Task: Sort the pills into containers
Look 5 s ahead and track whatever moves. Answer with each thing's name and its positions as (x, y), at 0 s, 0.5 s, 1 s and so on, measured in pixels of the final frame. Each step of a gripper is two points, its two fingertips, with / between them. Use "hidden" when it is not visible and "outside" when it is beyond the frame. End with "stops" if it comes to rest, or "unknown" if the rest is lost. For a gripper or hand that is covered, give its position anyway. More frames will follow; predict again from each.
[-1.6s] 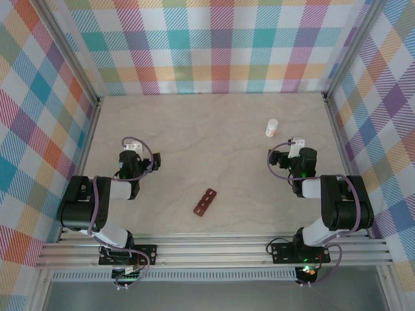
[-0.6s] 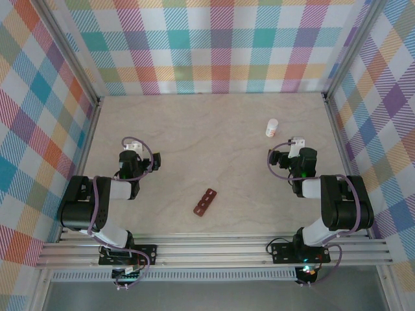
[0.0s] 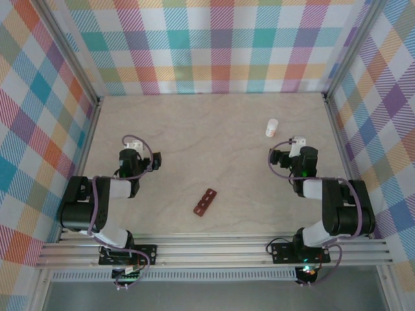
dark red pill organizer: (205, 202) (205, 202) (205, 202) (205, 202) (205, 202) hidden hidden hidden hidden hidden (199, 194)
robot's left gripper: (135, 154)/(156, 153) (130, 146)/(152, 144) (129, 138)/(151, 133) (141, 144)/(163, 139) (141, 150)/(163, 145) (139, 146)/(161, 141) (141, 148)/(163, 143) (141, 145)/(163, 140) stops
robot's right gripper: (273, 149)/(294, 148) (282, 140)/(303, 145) (273, 143)/(290, 150) (241, 175)/(257, 176) (208, 200)/(225, 196) (196, 211)/(214, 207) (195, 217)/(213, 214) (187, 219)/(205, 215) (173, 214)/(191, 210) (169, 199)/(188, 195) (189, 178)/(207, 175)

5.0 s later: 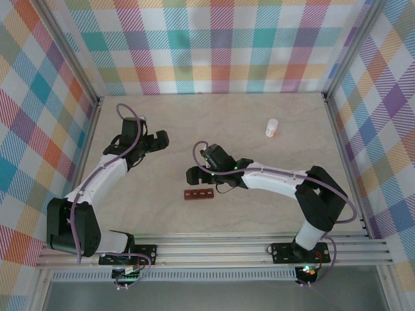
dark red pill organizer: (199, 194) (199, 194) (199, 194) (199, 194) (199, 194) (199, 195) (198, 198) (197, 200) (199, 196) (207, 186) (214, 174)
robot's left gripper: (141, 143)/(163, 137) (142, 145)/(164, 139) (142, 145)/(164, 139) (142, 144)/(164, 139) (142, 144)/(164, 139) (142, 143)/(164, 138) (142, 143)/(164, 137) (142, 143)/(164, 137) (144, 143)/(166, 137) (163, 154)/(179, 145) (189, 157)/(201, 149)
robot's right gripper: (189, 178)/(207, 175) (188, 184)/(205, 182) (190, 188)/(206, 186) (190, 194)/(205, 191) (188, 184)/(204, 181) (191, 188)/(207, 185) (192, 198)/(207, 195) (195, 208)/(210, 199) (199, 206)/(207, 201) (209, 192)/(216, 189) (212, 183)/(219, 182)

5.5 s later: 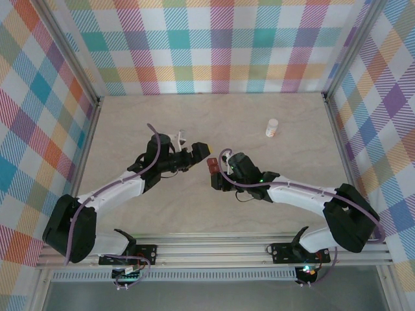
dark red pill organizer: (215, 172) (216, 172) (215, 172) (217, 171) (217, 171) (219, 175) (221, 182) (220, 186) (217, 190) (217, 190) (222, 188)
robot's left gripper: (200, 160)/(212, 151) (205, 164)/(217, 156) (208, 162)/(221, 154) (211, 161)/(224, 154) (219, 156)/(231, 149) (199, 150)/(214, 143) (179, 150)/(195, 141) (179, 155)/(196, 147) (179, 156)/(196, 148) (180, 157)/(196, 149) (183, 155)/(199, 147)
robot's right gripper: (212, 180)/(219, 180) (213, 179)/(220, 179) (212, 180)/(219, 179) (213, 180)/(220, 179) (213, 179)/(220, 179) (217, 184)/(225, 183) (220, 191)/(228, 189) (218, 198)/(226, 195) (215, 201)/(224, 196) (217, 201)/(231, 194) (233, 193)/(248, 189)

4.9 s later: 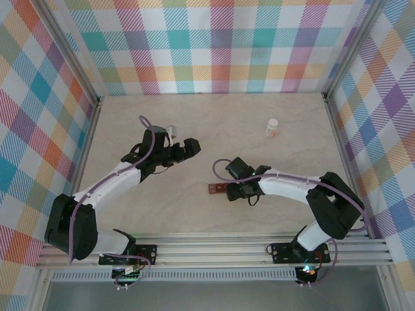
robot's left gripper: (182, 155)/(199, 147) (182, 162)/(199, 156) (181, 178)/(202, 179) (186, 184)/(207, 190) (191, 188)/(212, 195) (191, 188)/(211, 196) (189, 184)/(210, 192) (189, 173)/(210, 179) (193, 167)/(214, 172) (191, 155)/(212, 157) (178, 149)/(199, 147)
robot's right gripper: (232, 194)/(247, 189) (229, 185)/(245, 182) (225, 183)/(241, 182) (225, 183)/(240, 182) (224, 185)/(240, 184) (224, 185)/(239, 184) (223, 185)/(238, 185) (223, 185)/(237, 185) (223, 185)/(238, 185) (229, 181)/(245, 181) (219, 203)/(235, 199)

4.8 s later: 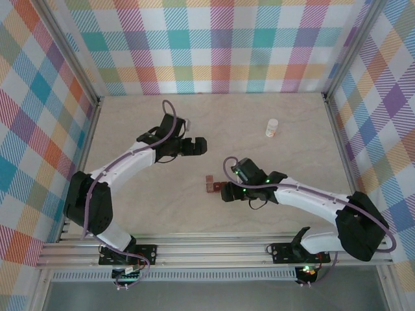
white pill bottle: (272, 128) (272, 128) (272, 128) (272, 128) (272, 128) hidden hidden (270, 128) (265, 131) (260, 133) (253, 138)
robot's left gripper: (182, 148)/(203, 147) (173, 149)/(194, 146) (172, 151)/(192, 147) (171, 150)/(191, 146) (175, 153)/(194, 146) (178, 152)/(195, 144) (180, 153)/(198, 146) (181, 153)/(198, 146) (181, 155)/(199, 148) (181, 155)/(199, 148) (178, 155)/(196, 148)
robot's right gripper: (224, 194)/(240, 191) (209, 202)/(225, 199) (201, 197)/(216, 194) (200, 190)/(215, 187) (238, 141)/(257, 144) (257, 123)/(275, 128) (262, 124)/(279, 129) (262, 125)/(276, 128) (264, 124)/(275, 127) (264, 125)/(272, 127) (245, 135)/(253, 136)

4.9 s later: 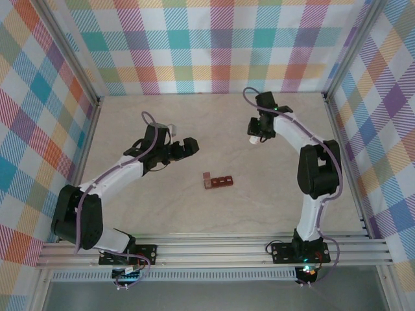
white pill bottle: (255, 135) (245, 148) (235, 160) (228, 167) (229, 163) (232, 144) (236, 140) (232, 142) (226, 144) (221, 148) (219, 149)
robot's left gripper: (179, 155)/(197, 147) (174, 156)/(192, 149) (173, 158)/(191, 152) (173, 158)/(191, 152) (172, 158)/(191, 152) (178, 145)/(197, 142) (195, 141)/(210, 146) (209, 148)/(220, 158) (212, 148)/(221, 158) (213, 146)/(222, 156) (216, 147)/(223, 156)
robot's right gripper: (252, 132)/(261, 133) (227, 150)/(236, 149) (223, 162)/(232, 160) (225, 169)/(234, 167) (226, 165)/(235, 163) (229, 138)/(238, 138) (234, 135)/(242, 136) (228, 136)/(236, 137) (223, 137)/(230, 139) (216, 143)/(222, 145) (213, 144)/(220, 146)

